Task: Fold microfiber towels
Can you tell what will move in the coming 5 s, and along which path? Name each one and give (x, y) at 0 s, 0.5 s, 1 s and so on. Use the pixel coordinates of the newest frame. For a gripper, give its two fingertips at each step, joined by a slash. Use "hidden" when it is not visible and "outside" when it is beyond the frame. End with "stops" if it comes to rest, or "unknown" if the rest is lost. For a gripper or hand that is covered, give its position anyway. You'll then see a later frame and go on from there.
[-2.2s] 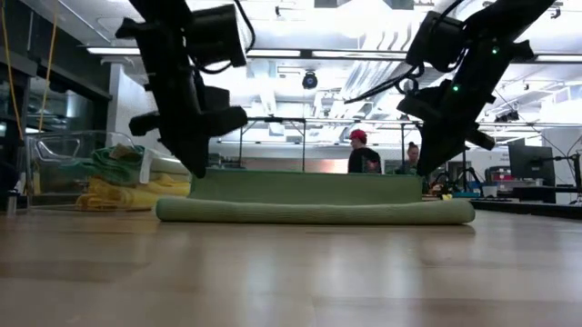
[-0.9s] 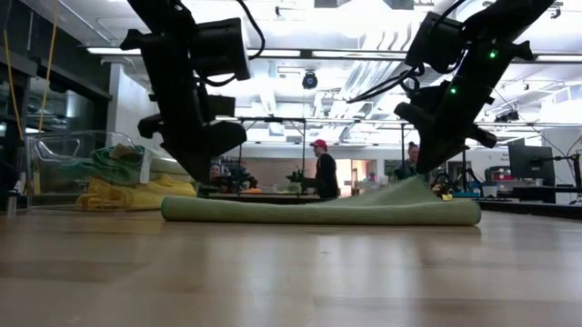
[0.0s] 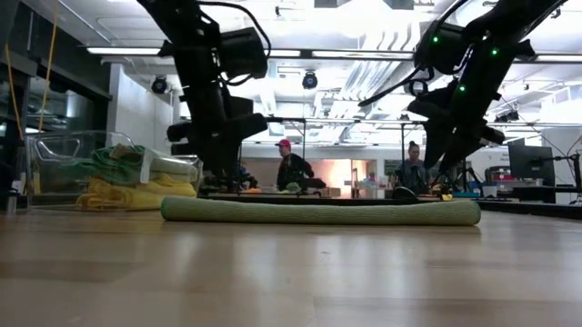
light green microfiber towel: (320, 212) (320, 212) (320, 212) (320, 212) (320, 212) (326, 213) (354, 214) (382, 216) (409, 217) stops
robot's left gripper: (222, 177)/(233, 179) (271, 159)/(280, 155) (333, 99)/(342, 87) (339, 66)/(345, 43) (346, 48)/(351, 21) (344, 55)/(349, 28) (344, 55)/(349, 28) (343, 61)/(348, 37) (306, 110)/(314, 106) (285, 200)/(293, 200) (272, 221)/(280, 220)
robot's right gripper: (427, 169)/(440, 172) (415, 169)/(425, 177) (390, 182)/(399, 193) (386, 179)/(394, 190) (379, 192)/(390, 202) (394, 214)/(407, 220) (501, 217)/(508, 220) (488, 190)/(497, 195) (439, 160)/(449, 171) (443, 183)/(455, 193) (436, 172)/(448, 177)

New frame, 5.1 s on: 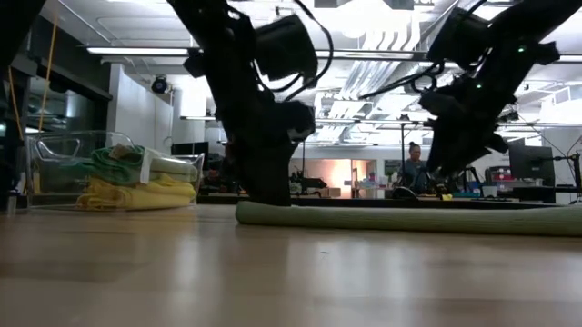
light green microfiber towel: (409, 218) (406, 219) (403, 220) (400, 222) (400, 222) (400, 222) (400, 222) (400, 222) (400, 222) (400, 222) (396, 219)
robot's left gripper: (273, 223)/(281, 220) (258, 193)/(267, 185) (256, 150)/(266, 146) (239, 195)/(259, 189) (244, 200)/(269, 190) (237, 214)/(263, 207) (237, 213)/(263, 206) (243, 210)/(269, 202) (242, 208)/(269, 197) (250, 206)/(262, 202) (257, 200)/(257, 199)
robot's right gripper: (430, 172)/(441, 177) (400, 161)/(409, 169) stops

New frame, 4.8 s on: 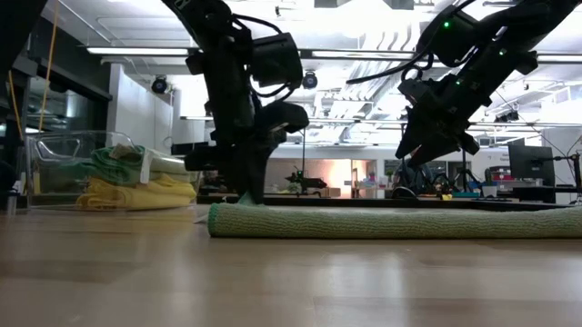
light green microfiber towel: (400, 222) (389, 216) (384, 213) (384, 216) (385, 217) (386, 218) stops
robot's left gripper: (254, 205)/(258, 203) (262, 170)/(262, 170) (258, 154)/(258, 154) (248, 177)/(248, 177) (248, 176)/(252, 175) (235, 170)/(250, 169) (208, 188)/(211, 189) (240, 200)/(240, 200) (241, 189)/(241, 189) (237, 141)/(237, 141) (269, 136)/(269, 136)
robot's right gripper: (397, 158)/(408, 166) (400, 153)/(408, 160) (427, 162)/(433, 167) (426, 162)/(433, 167) (425, 161)/(432, 166) (425, 161)/(432, 166) (425, 161)/(432, 166) (423, 161)/(431, 166) stops

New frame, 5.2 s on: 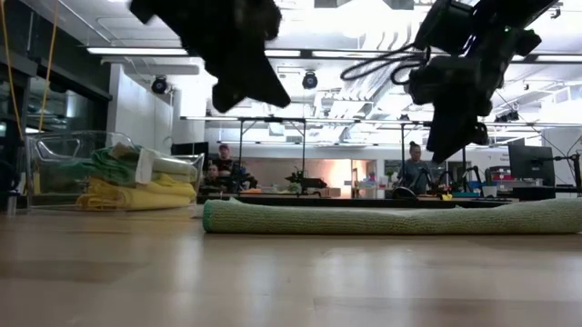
light green microfiber towel: (389, 220) (389, 220) (389, 220) (389, 220) (389, 220) (389, 220) (390, 220) (392, 221) (386, 210) (377, 196) (377, 197)
robot's left gripper: (288, 106)/(288, 106) (261, 156)/(260, 153) (236, 211)/(225, 211) (222, 228)/(217, 232) (205, 234)/(204, 234) (200, 237)/(200, 237) (197, 239)/(197, 239) (197, 239)/(196, 239) (145, 248)/(144, 248) (121, 152)/(121, 152) (210, 160)/(210, 160)
robot's right gripper: (430, 152)/(435, 163) (456, 140)/(451, 153) (452, 143)/(449, 154) (460, 144)/(453, 155) (513, 188)/(488, 194) (554, 205)/(520, 203) outside/(553, 208) outside/(569, 242) outside outside (548, 182)/(548, 182)

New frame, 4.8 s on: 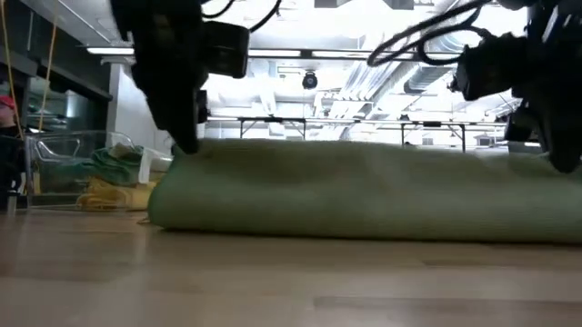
light green microfiber towel: (377, 193) (377, 203) (378, 198) (378, 201) (382, 217) stops
robot's left gripper: (190, 154)/(190, 154) (215, 161)/(215, 161) (212, 163)/(212, 163) (213, 163)/(214, 162) (202, 168)/(205, 168) (217, 183)/(217, 179) (194, 172)/(191, 170) (173, 220)/(173, 220) (161, 226)/(161, 227) stops
robot's right gripper: (566, 173)/(566, 173) (532, 185)/(532, 185) (534, 188)/(534, 188) (529, 188)/(529, 188) (520, 185)/(521, 189) (550, 151)/(556, 164) (523, 141)/(533, 164) (512, 145)/(522, 165) (549, 157)/(557, 177) (556, 194)/(579, 217) (531, 202)/(560, 231)

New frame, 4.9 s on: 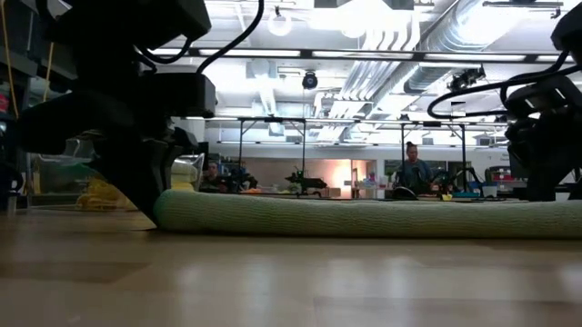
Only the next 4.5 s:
light green microfiber towel: (378, 218) (378, 218) (400, 208) (436, 195) (429, 189) (420, 187) (409, 191) (397, 183) (379, 192) (362, 201)
robot's left gripper: (164, 230)/(164, 230) (164, 230)/(164, 230) (173, 225)/(173, 225) (261, 227)/(261, 227) (283, 226)/(283, 226) (286, 224)/(286, 224) (288, 223)/(288, 223) (288, 222)/(288, 222) (259, 211)/(259, 211) (284, 109)/(284, 109)
robot's right gripper: (533, 204)/(562, 233) (515, 206)/(546, 238) (516, 176)/(518, 179) (522, 123)/(522, 123) (475, 105)/(475, 105) (403, 132)/(403, 132) (364, 153)/(365, 153) (335, 110)/(350, 136) (334, 41)/(351, 95) (393, 97)/(407, 132)

